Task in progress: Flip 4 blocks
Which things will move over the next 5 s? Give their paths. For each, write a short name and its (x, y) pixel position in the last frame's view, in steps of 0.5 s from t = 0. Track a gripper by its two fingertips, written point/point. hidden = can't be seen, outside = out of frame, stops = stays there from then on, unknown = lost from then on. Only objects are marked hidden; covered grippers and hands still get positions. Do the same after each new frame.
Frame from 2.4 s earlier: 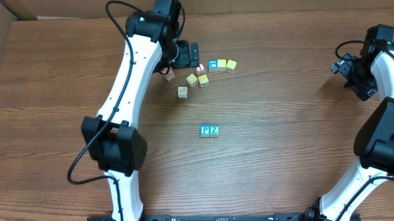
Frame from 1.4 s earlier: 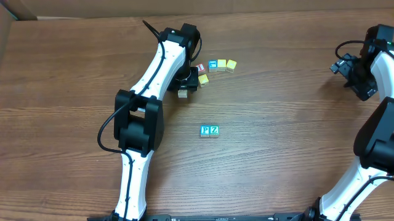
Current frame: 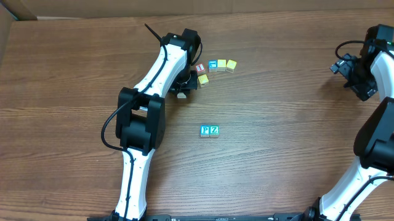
white W letter block: (182, 93) (180, 92) (191, 102) (185, 120) (185, 120) (185, 120) hidden (185, 120) (186, 124) (188, 130) (188, 131)
robot's left gripper: (180, 94)/(182, 94) (178, 94)/(184, 94) (188, 98)/(196, 99) (171, 112)/(182, 112) (179, 117)/(189, 117) (180, 120)/(190, 120) (180, 130)/(188, 130) (179, 120)/(189, 120) (184, 125)/(189, 125) (184, 128)/(193, 128) (180, 113)/(189, 113)

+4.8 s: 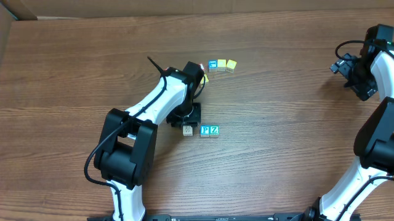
white W letter block: (188, 131) (189, 131) (191, 131) (192, 131) (194, 131) stops
robot's left gripper: (182, 127)/(191, 127) (174, 120)/(174, 120) (176, 129)/(176, 129) (184, 130)/(184, 130) (186, 130)/(187, 130) (189, 131)/(189, 131) (179, 117)/(181, 116) (160, 62)/(180, 60) (161, 74)/(180, 74) (163, 71)/(181, 71) (166, 73)/(176, 73)

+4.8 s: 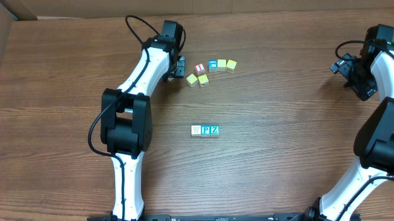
robot's left gripper: (165, 72)/(177, 72) (164, 79)/(175, 79) (161, 66)/(178, 67) (164, 69)/(174, 70) (164, 78)/(173, 79) (165, 75)/(174, 75) stops

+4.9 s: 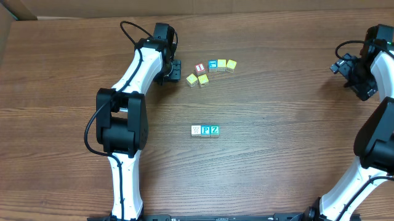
red Q letter block: hidden (170, 76) (169, 77) (163, 84) (167, 103) (182, 120) (180, 122) (179, 123) (179, 126) (180, 130) (181, 134)
robot's left gripper: (166, 78)/(175, 78) (166, 74)/(174, 74) (167, 76)/(172, 76) (160, 79)/(166, 79) (164, 102)/(170, 102) (180, 117)/(185, 118) (172, 125)/(176, 126) (173, 124)/(178, 124) (177, 127)/(182, 126) stops

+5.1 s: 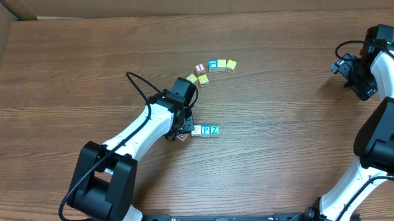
robot's left gripper: (174, 129)/(184, 127) (166, 118)/(167, 118) (169, 141)/(169, 141) (177, 143)/(177, 143) (182, 140)/(182, 140) (184, 140)/(184, 140) (175, 131)/(175, 131) (172, 124)/(172, 124) (176, 127)/(176, 127) (179, 130)/(179, 130) (179, 130)/(179, 130)

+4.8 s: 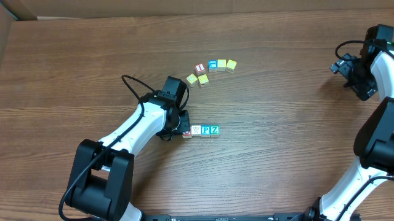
robot's left gripper: (179, 130)/(179, 130) (177, 118)/(177, 118) (182, 115)/(182, 115) (177, 141)/(177, 141) (184, 141)/(184, 141) (185, 144)/(185, 144) (187, 141)/(187, 141) (187, 142)/(187, 142) (185, 126)/(185, 126) (161, 119)/(161, 119) (160, 118)/(160, 118)
robot's right gripper: (336, 74)/(358, 94) (336, 74)/(358, 94) (327, 74)/(347, 95) (306, 82)/(326, 102) (299, 79)/(321, 97) (301, 70)/(323, 87) (301, 70)/(323, 87) (301, 70)/(323, 87) (301, 70)/(323, 87) (301, 70)/(323, 87) (292, 90)/(292, 90)

